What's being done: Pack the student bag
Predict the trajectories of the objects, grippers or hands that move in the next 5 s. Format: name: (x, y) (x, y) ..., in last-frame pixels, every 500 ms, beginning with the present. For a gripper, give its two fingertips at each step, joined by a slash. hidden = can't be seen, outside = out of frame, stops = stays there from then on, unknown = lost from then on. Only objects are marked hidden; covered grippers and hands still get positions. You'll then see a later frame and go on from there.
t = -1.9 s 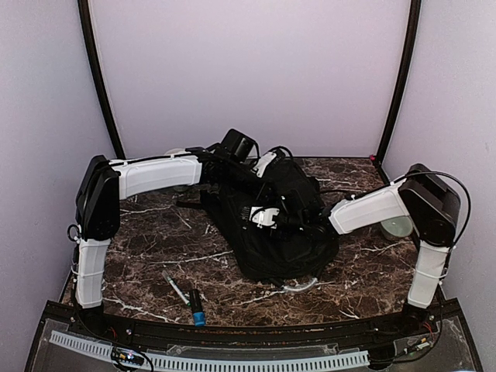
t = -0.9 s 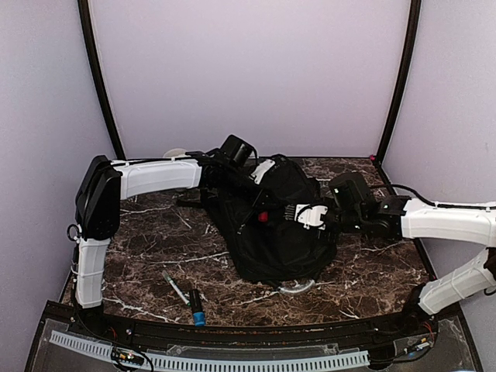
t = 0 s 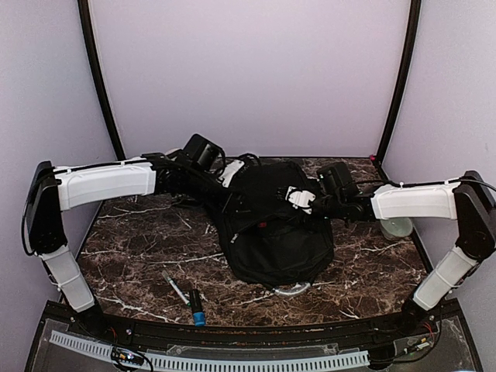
black backpack: (274, 223) (274, 223) (274, 223) (274, 223) (282, 225) (290, 226) (291, 232) (283, 235) stops
black marker with blue cap: (197, 307) (197, 307) (197, 307) (197, 307) (204, 303) (212, 298) (218, 295) (218, 293) (215, 290) (229, 274) (249, 253)
marker with pink cap: (260, 233) (260, 233) (260, 233) (260, 233) (271, 235) (283, 236) (283, 242) (267, 241) (265, 241) (265, 238) (266, 234)
left gripper: (237, 209)/(243, 202) (191, 242)/(201, 238) (188, 283)/(204, 281) (188, 308)/(207, 306) (197, 306)/(213, 305) (206, 304)/(219, 303) (213, 303)/(223, 301) (212, 300)/(222, 300) (210, 297)/(220, 297) (223, 279)/(233, 281) (243, 256)/(251, 259)
right gripper: (281, 217)/(282, 211) (267, 219)/(268, 215) (267, 218)/(268, 213) (267, 218)/(268, 213) (279, 217)/(280, 213) (292, 217)/(292, 212) (291, 223)/(290, 218) (277, 223)/(277, 219) (277, 222)/(277, 218) (280, 214)/(279, 209) (282, 203)/(280, 198)

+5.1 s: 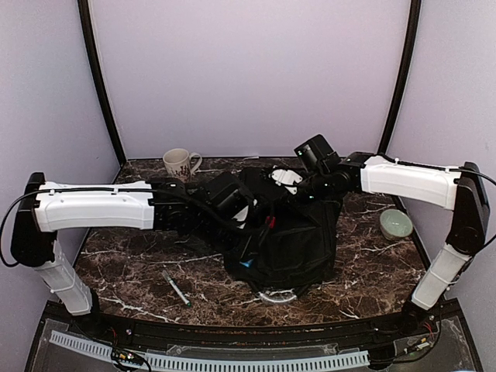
black backpack: (283, 232) (280, 230) (280, 230) (281, 229) (281, 229) (280, 228) (280, 225) stops
black marker with blue cap: (253, 250) (270, 234) (275, 230) (275, 237) (269, 252) (269, 247) (270, 237) (269, 240) (269, 239) stops
marker with pink cap: (266, 233) hidden hidden hidden hidden hidden hidden (262, 229) (260, 228) stops
left gripper: (246, 253)/(254, 255) (264, 238)/(273, 239) (268, 234)/(278, 234) (268, 239)/(277, 240) (262, 256)/(270, 259) (264, 249)/(273, 252) (268, 237)/(277, 242) (260, 234)/(270, 233) (260, 237)/(267, 234) stops
right gripper: (282, 201)/(281, 196) (284, 199)/(282, 194) (285, 198)/(284, 193) (287, 198)/(285, 193) (287, 198)/(285, 193) (287, 196)/(285, 192) (287, 193)/(286, 189) (287, 193)/(285, 188) (283, 191)/(282, 187) stops

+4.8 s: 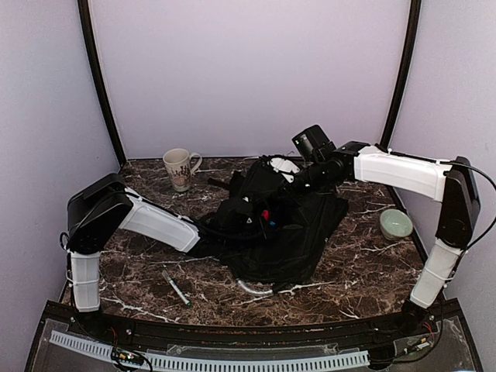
black marker with blue cap: (267, 236) (263, 237) (260, 237) (263, 232) (265, 226) stops
white pen with green tip: (176, 288) (176, 288) (176, 288) (176, 288) (176, 288) (176, 288) (176, 288) (176, 288) (176, 288) (183, 283) (199, 275)
left gripper: (265, 236)/(272, 234) (260, 238)/(267, 237) (256, 239)/(263, 239) (259, 234)/(267, 235) (262, 229)/(270, 230) (240, 246)/(246, 238) (179, 267)/(192, 265) (164, 286)/(180, 283) (169, 290)/(184, 286) (181, 286)/(192, 284) (196, 275)/(204, 275)

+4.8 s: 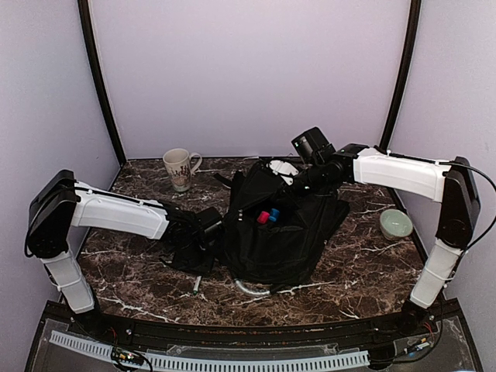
white pen with green tip: (200, 274) (198, 275) (195, 276) (195, 268) (222, 243) (266, 243) (267, 237) (267, 239) (267, 239) (269, 235) (270, 232)
left gripper: (197, 274)/(205, 274) (194, 279)/(202, 279) (191, 283)/(199, 283) (189, 277)/(196, 278) (210, 259)/(216, 260) (254, 258)/(260, 259) (257, 251)/(263, 252) (253, 256)/(258, 257) (244, 266)/(252, 262) (254, 260)/(260, 256) (259, 250)/(266, 248)

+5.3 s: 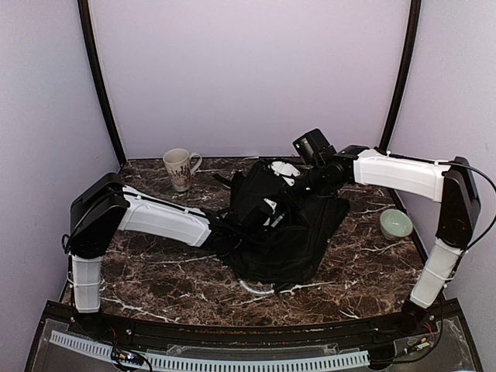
white pen with green tip: (270, 229) (268, 233) (269, 233) (274, 228) (280, 222) (281, 223) (279, 226) (276, 233) (277, 234) hidden hidden
left gripper: (261, 243)/(267, 243) (255, 245)/(262, 247) (257, 246)/(263, 247) (264, 239)/(271, 240) (274, 232)/(281, 230) (269, 229)/(278, 225) (257, 230)/(266, 222) (229, 236)/(233, 225) (215, 233)/(217, 215) (228, 236)/(230, 226) (236, 243)/(238, 235)
right gripper: (283, 195)/(281, 190) (282, 195)/(281, 191) (282, 195)/(281, 191) (284, 194)/(283, 190) (287, 193)/(286, 189) (287, 197)/(285, 192) (287, 202)/(284, 197) (289, 209)/(281, 201) (286, 210)/(272, 203) (290, 221)/(272, 217) (298, 222)/(279, 219)

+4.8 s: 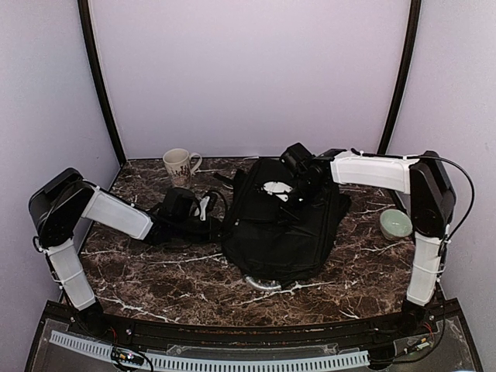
black backpack: (284, 221) (292, 225) (296, 229) (297, 229) (300, 228) (304, 227) stops
left gripper: (229, 236)/(231, 228) (245, 251)/(246, 244) (248, 264)/(251, 255) (245, 234)/(247, 223) (253, 236)/(254, 230) (260, 238)/(260, 233) stops
right gripper: (292, 220)/(274, 216) (305, 225)/(287, 221) (320, 233)/(301, 228) (314, 228)/(296, 224) (314, 234)/(295, 230) (293, 243)/(273, 238) (278, 251)/(266, 246) (276, 252)/(270, 248) (279, 250)/(275, 247) (291, 242)/(287, 239) (304, 242)/(300, 238)

